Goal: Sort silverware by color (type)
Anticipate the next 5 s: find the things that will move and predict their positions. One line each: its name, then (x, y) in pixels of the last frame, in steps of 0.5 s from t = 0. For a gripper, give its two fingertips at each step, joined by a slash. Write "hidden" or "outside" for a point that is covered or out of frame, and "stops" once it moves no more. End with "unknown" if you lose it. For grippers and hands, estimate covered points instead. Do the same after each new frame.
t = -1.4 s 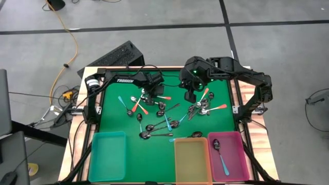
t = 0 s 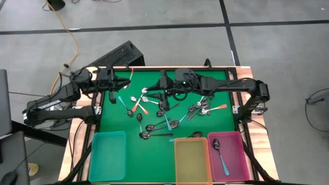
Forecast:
silver spoon with orange handle: (130, 79) (135, 82) (141, 85) (143, 87) (144, 87) (140, 91) (125, 111) (116, 126) (118, 131) (119, 133) (119, 135)
robot's left gripper: (130, 81)/(130, 81) (133, 86)/(133, 86) (142, 88)/(142, 88) (143, 89)/(143, 89) (142, 87)/(142, 89) (125, 73)/(127, 78) (110, 67)/(112, 72) stops
robot's right gripper: (147, 96)/(147, 90) (139, 92)/(139, 82) (139, 91)/(139, 82) (139, 87)/(140, 86) (140, 85)/(140, 84) (138, 93)/(138, 92) (120, 109)/(120, 108) (115, 128)/(114, 127) (117, 132)/(116, 132) (118, 134)/(117, 134) (118, 136)/(117, 136)

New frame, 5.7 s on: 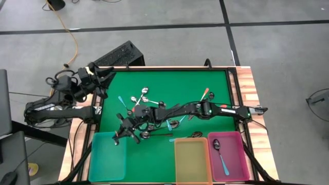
silver spoon with orange handle: (116, 138) (116, 136) (117, 136) (117, 135) (119, 134) (116, 137) (112, 141) (110, 143) stops
robot's left gripper: (114, 68)/(116, 72) (120, 70)/(122, 74) (120, 70)/(122, 74) (120, 70)/(122, 74) (121, 70)/(122, 75) (121, 71)/(123, 75) (118, 70)/(120, 75) (119, 77)/(120, 81) (119, 78)/(120, 82) (121, 83)/(122, 87) (124, 85)/(126, 89)
robot's right gripper: (114, 139)/(114, 139) (115, 140)/(115, 139) (115, 137)/(114, 136) (115, 136)/(114, 135) (115, 134)/(114, 131) (116, 129)/(114, 125) (138, 100)/(137, 96) (167, 82)/(168, 78) (189, 81)/(190, 77) (200, 88)/(201, 84) (181, 105)/(182, 100)

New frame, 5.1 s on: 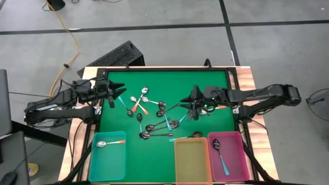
robot's left gripper: (125, 85)/(127, 89) (136, 85)/(137, 89) (140, 86)/(142, 90) (140, 85)/(142, 89) (140, 86)/(142, 90) (138, 90)/(140, 95) (139, 93)/(142, 100) (133, 96)/(136, 104) (129, 101)/(134, 105) (126, 104)/(133, 107) (123, 107)/(130, 109)
robot's right gripper: (179, 105)/(180, 101) (171, 106)/(172, 102) stops

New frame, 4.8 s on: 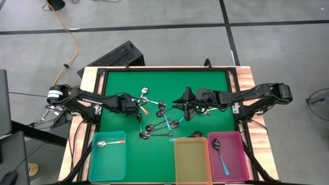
robot's left gripper: (125, 105)/(132, 108) (123, 105)/(130, 107) (124, 104)/(131, 106) (124, 105)/(131, 106) (126, 104)/(133, 106) (130, 104)/(136, 107) stops
robot's right gripper: (172, 107)/(173, 103) (173, 107)/(173, 103) (173, 107)/(173, 103) (173, 107)/(173, 103) (173, 103)/(174, 100) (178, 102)/(181, 100) (171, 113)/(172, 109) (174, 123)/(174, 119) (174, 125)/(175, 123) (175, 124)/(175, 123) (174, 119)/(174, 119)

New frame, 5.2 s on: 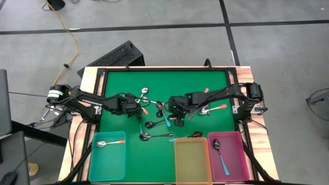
large black spoon: (163, 121) (168, 116) (172, 108) (173, 101) (172, 119) (183, 148) (192, 166) (193, 170) (191, 166) (189, 163) (190, 163)
black spoon with blue handle: (163, 114) (156, 113) (153, 114) stops
robot's right gripper: (174, 116)/(174, 115) (179, 110)/(179, 110) (180, 102)/(180, 101) (178, 93)/(178, 93) (180, 105)/(180, 105) (195, 132)/(195, 132) (202, 151)/(202, 150) (200, 150)/(200, 149) (196, 149)/(196, 149) stops

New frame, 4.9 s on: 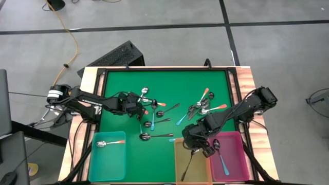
large black spoon: (190, 163) (190, 162) (190, 161) (189, 159) (189, 156) stops
robot's left gripper: (135, 99)/(141, 103) (135, 99)/(141, 103) (135, 99)/(141, 102) (136, 98)/(143, 102) (137, 98)/(143, 102) (137, 98)/(143, 102) (141, 98)/(146, 103) (138, 84)/(143, 90) (131, 79)/(135, 86) (131, 83)/(134, 89) (132, 85)/(135, 90)
robot's right gripper: (195, 149)/(195, 149) (195, 148)/(195, 148) (195, 147)/(195, 147) (195, 146)/(195, 146) (194, 142)/(193, 140) (193, 139)/(192, 136) (185, 126)/(184, 123) (199, 108)/(198, 105) (201, 100)/(200, 96) (194, 101)/(194, 97) (186, 105)/(186, 102)

